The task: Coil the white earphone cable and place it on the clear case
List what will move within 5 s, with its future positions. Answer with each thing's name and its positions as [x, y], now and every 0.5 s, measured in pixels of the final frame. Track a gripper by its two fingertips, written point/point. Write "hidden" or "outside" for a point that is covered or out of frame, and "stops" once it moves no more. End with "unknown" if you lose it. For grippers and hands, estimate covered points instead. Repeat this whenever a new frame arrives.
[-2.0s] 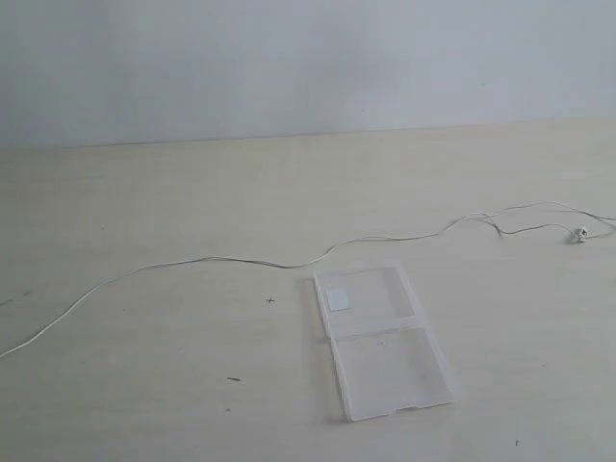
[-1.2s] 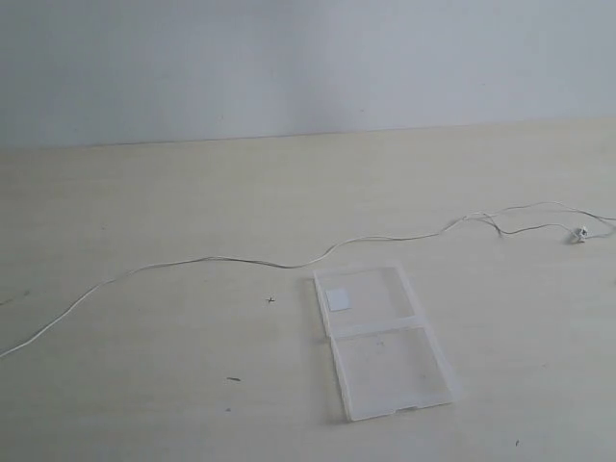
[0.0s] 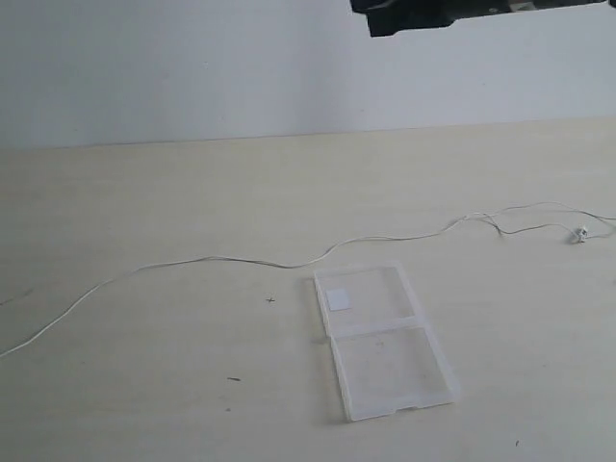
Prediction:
white earphone cable: [337, 246] [337, 246] [337, 246] [337, 246] [337, 246] [337, 246] [337, 246] [337, 246] [337, 246] [337, 246] [325, 231]
robot's right gripper: outside [321, 34]/[321, 34] [393, 2]/[393, 2] [339, 123]/[339, 122] [326, 214]/[324, 203] [343, 232]/[339, 208] [346, 248]/[342, 224] [348, 245]/[344, 220] [349, 255]/[346, 232] [349, 250]/[349, 249] [326, 176]/[326, 175]

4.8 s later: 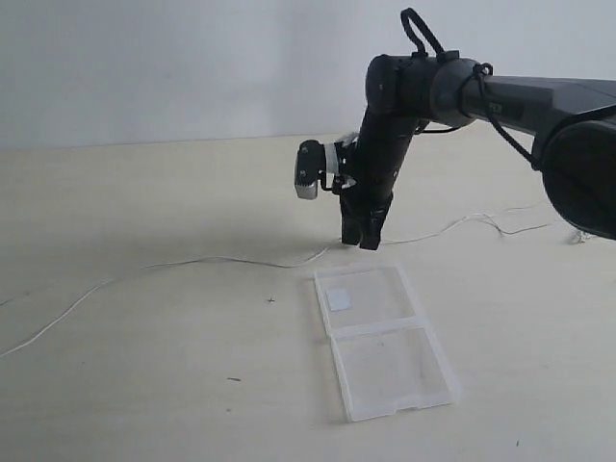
white earphone cable: [337, 246] [307, 207] [292, 183] [306, 164] [319, 172] [346, 154] [384, 137] [433, 150] [426, 115] [412, 136] [378, 160]
robot's left gripper: outside outside outside outside outside outside outside outside outside [143, 125]/[159, 136] [190, 116]/[224, 131]
robot's right gripper: [348, 241]/[348, 240] [302, 29]/[303, 28] outside outside outside stops

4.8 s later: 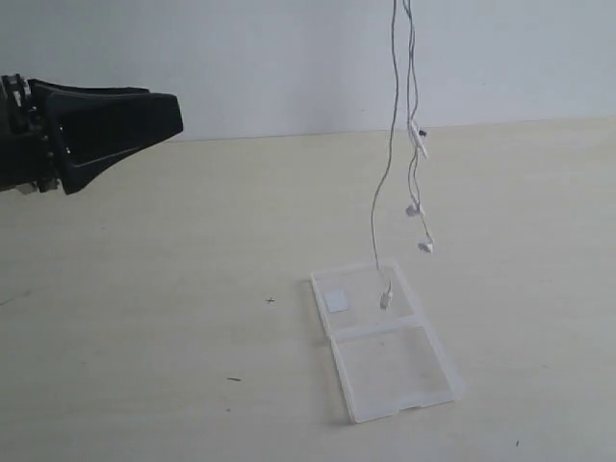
white earphone cable: [404, 149] [339, 176] [273, 202] [276, 173] [279, 144] [191, 162] [114, 141] [118, 150] [129, 154] [125, 154] [125, 162]
robot's left gripper: [159, 107]/[188, 118] [232, 110]/[271, 126] [322, 166]/[327, 168] [297, 143]/[297, 143] [228, 67]/[228, 68] [168, 14]/[169, 14] outside outside outside outside outside
robot's right gripper: outside outside outside outside [477, 40]/[478, 39] [338, 165]/[349, 161] [340, 203]/[372, 188] [189, 134]/[227, 94] [116, 143]/[196, 111] [90, 130]/[168, 92] [61, 156]/[133, 118]

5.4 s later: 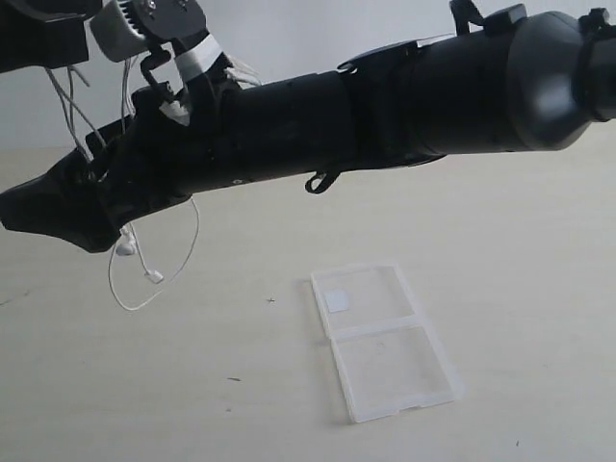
white earphone cable: [125, 159] [120, 150] [115, 146] [104, 120] [102, 120] [107, 129] [114, 140] [197, 115] [248, 91] [286, 99] [347, 97]
robot's left gripper: outside outside outside outside outside outside outside [43, 21]/[44, 21] [180, 117]/[182, 117] [183, 103]/[233, 121] [154, 89]/[209, 102]
robot's right gripper: outside/[85, 150] [9, 197]/[98, 139] outside/[88, 115] outside/[88, 115] [1, 146]/[76, 108] [31, 127]/[53, 116] [69, 153]/[71, 152] [179, 105]/[181, 103] [245, 34]/[247, 32] [281, 54]/[283, 52] [332, 60]/[334, 57]

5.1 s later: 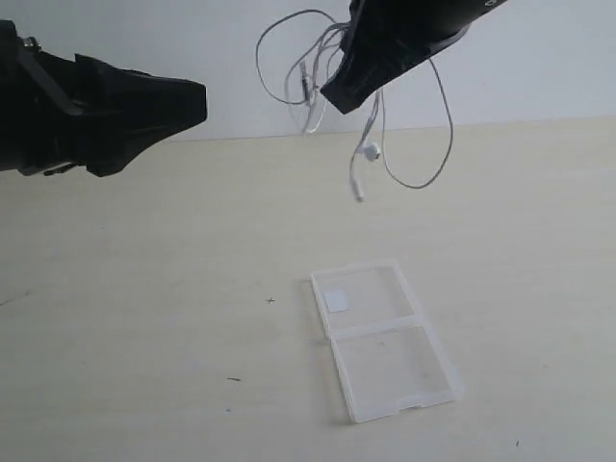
white earphone cable: [360, 96] [471, 164] [400, 263] [370, 304] [382, 295] [404, 294] [376, 316] [378, 342] [373, 336] [367, 331] [360, 329]
robot's left gripper: [158, 90]/[213, 104] [161, 136]/[165, 138] [135, 345]/[136, 346] [118, 410]/[118, 410] [117, 408]/[118, 408] [117, 406]/[118, 406] [115, 404]/[115, 404] [114, 403]/[114, 403] [113, 403]/[114, 403] [113, 402]/[114, 403] [70, 375]/[71, 375]
robot's right gripper: [351, 55]/[353, 52] [475, 98]/[479, 96] [376, 234]/[378, 232] [374, 259]/[376, 258] [383, 253]/[385, 252] [401, 264]/[403, 262] [376, 288]/[378, 286] [374, 329]/[383, 322] [366, 338]/[414, 296] [347, 310]/[396, 268] [349, 213]/[410, 175]

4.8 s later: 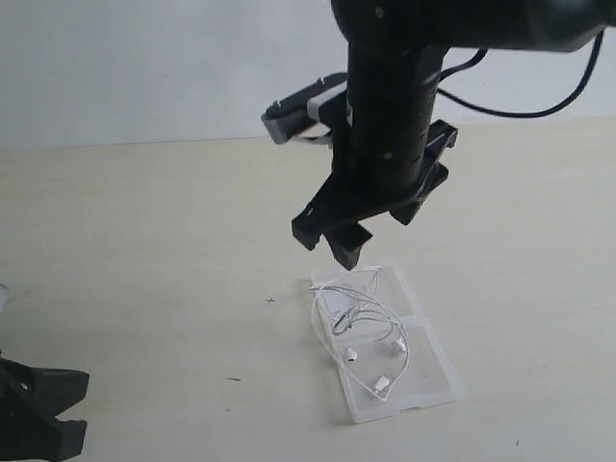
robot's left gripper: [91, 387]/[92, 388] [69, 374]/[69, 375] stops
robot's right gripper: [344, 263]/[397, 221] [376, 138]/[450, 103] [389, 111]/[468, 78] outside outside outside outside outside outside outside outside

